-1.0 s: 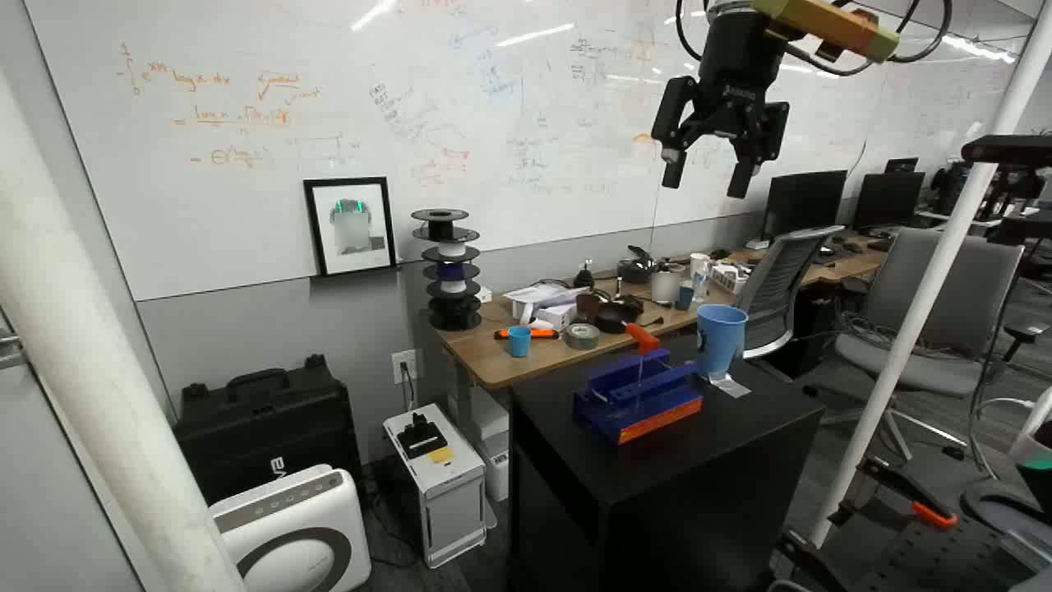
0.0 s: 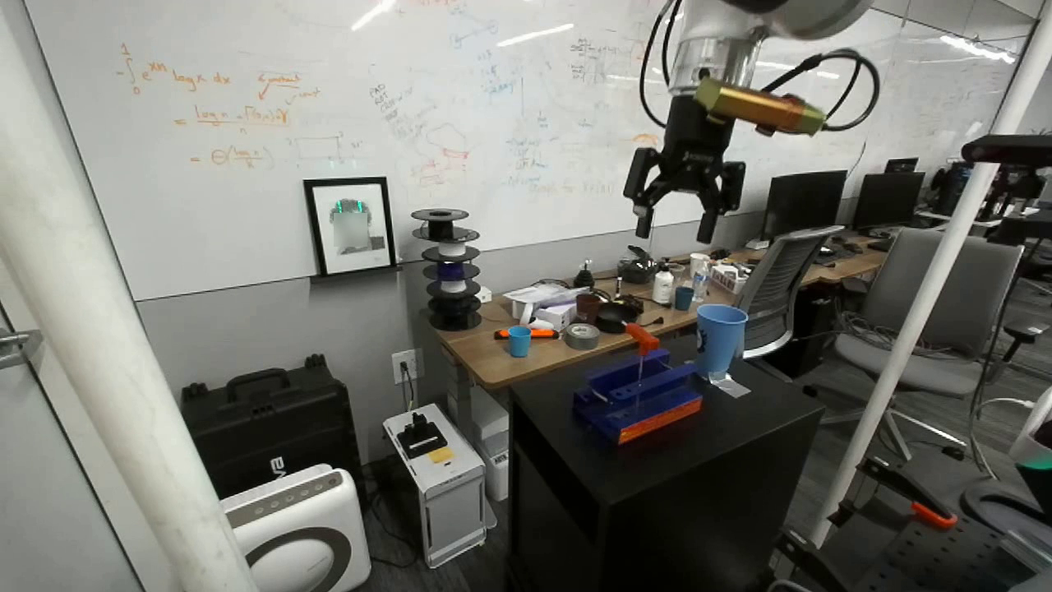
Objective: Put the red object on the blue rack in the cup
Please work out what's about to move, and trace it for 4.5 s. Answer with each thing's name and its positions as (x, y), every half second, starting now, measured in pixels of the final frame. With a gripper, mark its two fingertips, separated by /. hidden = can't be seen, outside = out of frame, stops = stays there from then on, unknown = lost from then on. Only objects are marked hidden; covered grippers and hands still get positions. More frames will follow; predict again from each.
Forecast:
red T-handle hex key: (641, 355) (641, 355) (641, 355) (644, 358) (641, 346) (663, 299) (705, 246) (737, 251) (727, 287) (717, 323)
gripper: (702, 240)/(646, 237) (687, 316)/(634, 322) (680, 340)/(632, 352) (658, 352)/(637, 358) (648, 344)/(638, 347) (664, 295)/(653, 298) (725, 221)/(713, 222) (746, 242)/(735, 242) (733, 298)/(722, 297) (742, 303)/(714, 300)

